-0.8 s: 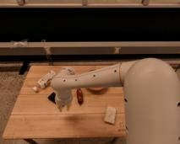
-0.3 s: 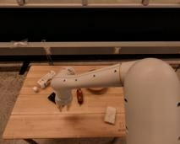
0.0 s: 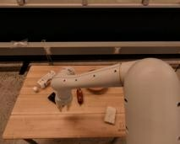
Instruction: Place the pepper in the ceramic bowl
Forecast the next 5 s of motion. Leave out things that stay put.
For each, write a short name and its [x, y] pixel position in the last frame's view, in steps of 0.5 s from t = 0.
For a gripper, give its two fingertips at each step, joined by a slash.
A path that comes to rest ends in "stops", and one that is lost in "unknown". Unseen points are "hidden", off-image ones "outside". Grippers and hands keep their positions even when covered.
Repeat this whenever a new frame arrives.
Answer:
dark red pepper: [80, 97] [80, 97] [80, 97] [80, 97] [80, 97] [80, 97] [80, 97] [81, 96] [81, 96] [88, 85] [94, 80]
robot's right gripper: [69, 110]/[58, 113] [69, 110]/[58, 113] [69, 110]/[58, 113] [70, 108]/[59, 110] [78, 97]/[66, 100] [86, 93]/[69, 97] [89, 91]/[74, 95] [83, 94]/[78, 95] [80, 93]/[79, 93] [88, 82]/[87, 82] [95, 76]/[93, 76]

